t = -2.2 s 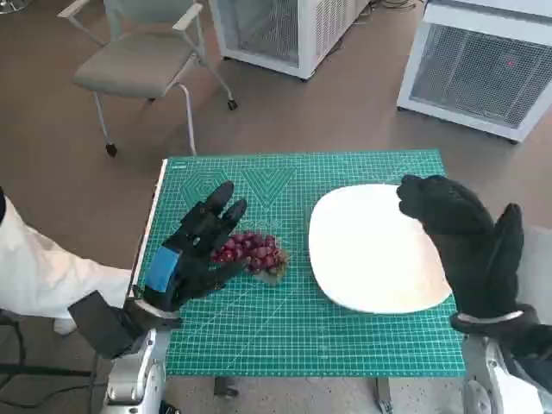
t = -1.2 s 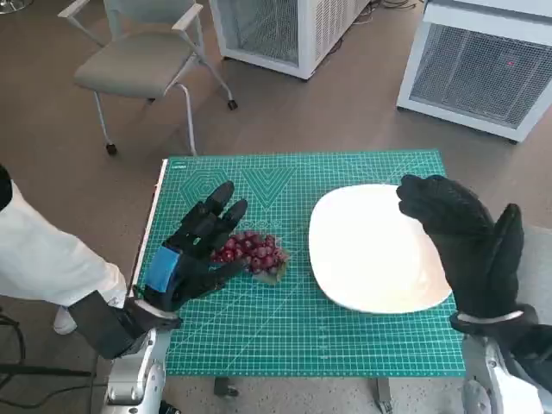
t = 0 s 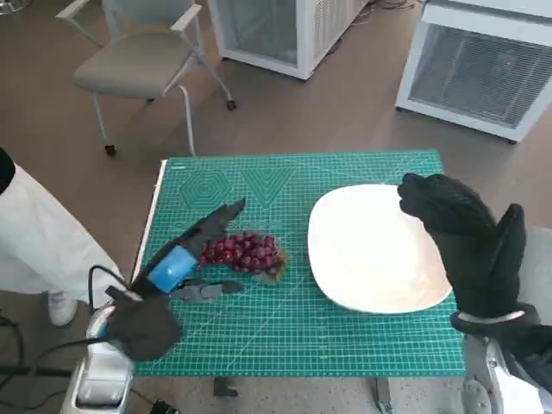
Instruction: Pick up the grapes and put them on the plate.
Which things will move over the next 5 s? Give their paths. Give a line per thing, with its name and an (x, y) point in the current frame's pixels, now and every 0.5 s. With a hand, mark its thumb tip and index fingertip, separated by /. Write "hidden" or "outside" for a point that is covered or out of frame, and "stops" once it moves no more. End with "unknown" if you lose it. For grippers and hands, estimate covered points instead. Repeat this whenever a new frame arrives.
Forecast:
left robot hand: (241, 286)/(244, 201) (232, 303)/(248, 213) (238, 294)/(252, 212) (243, 285)/(256, 211) (247, 277)/(260, 213) (248, 273)/(264, 218) (249, 272)/(268, 220) (249, 269)/(270, 221) (250, 266)/(271, 223) (250, 263)/(273, 227) (250, 260)/(273, 225)

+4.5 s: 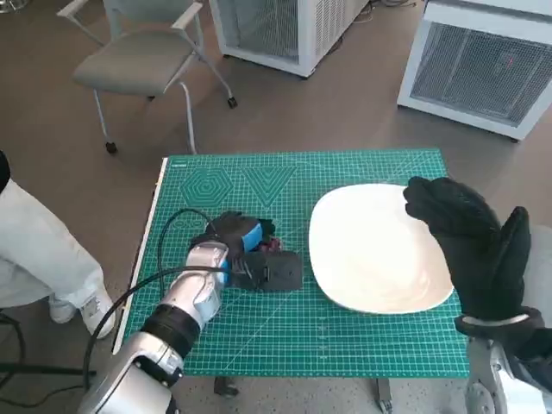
bunch of red grapes: (249, 253) (249, 251) (248, 249) (249, 230) (249, 218) (264, 222) (318, 212) (372, 202) (398, 196) (388, 211) (378, 225)
left robot hand: (250, 263)/(273, 227) (250, 260)/(273, 225) (250, 258)/(273, 223) (249, 240)/(274, 205) (244, 232)/(271, 195) (259, 236)/(283, 200) (310, 226)/(341, 189) (362, 215)/(399, 177) (387, 210)/(427, 175) (388, 214)/(429, 168) (365, 216)/(398, 155)
right robot hand: (521, 209)/(433, 182) (521, 209)/(433, 182) (521, 209)/(433, 181) (522, 206)/(433, 179) (522, 206)/(433, 179) (522, 206)/(433, 179) (534, 221)/(448, 183) (546, 236)/(464, 187) (550, 244)/(475, 188) (550, 246)/(479, 188) (550, 241)/(475, 187)

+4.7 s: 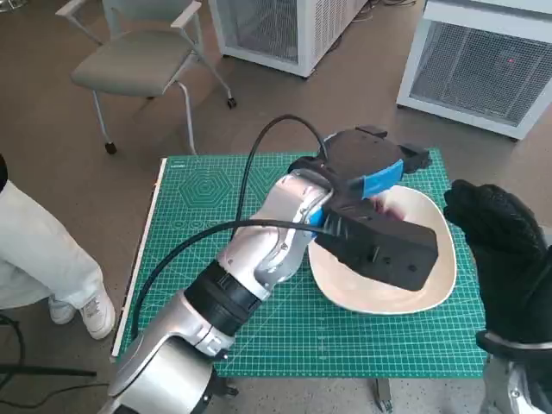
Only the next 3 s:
bunch of red grapes: (379, 222) (377, 227) (374, 233) (371, 239) stops
left robot hand: (386, 217)/(429, 161) (351, 215)/(378, 150) (316, 213)/(328, 139) (280, 210)/(278, 129) (268, 221)/(269, 149) (256, 232)/(260, 170) (248, 239)/(255, 183)
right robot hand: (550, 246)/(479, 188) (550, 238)/(472, 187) (550, 230)/(466, 185) (549, 223)/(460, 184) (546, 217)/(455, 181) (542, 211)/(451, 178) (540, 207)/(448, 177)

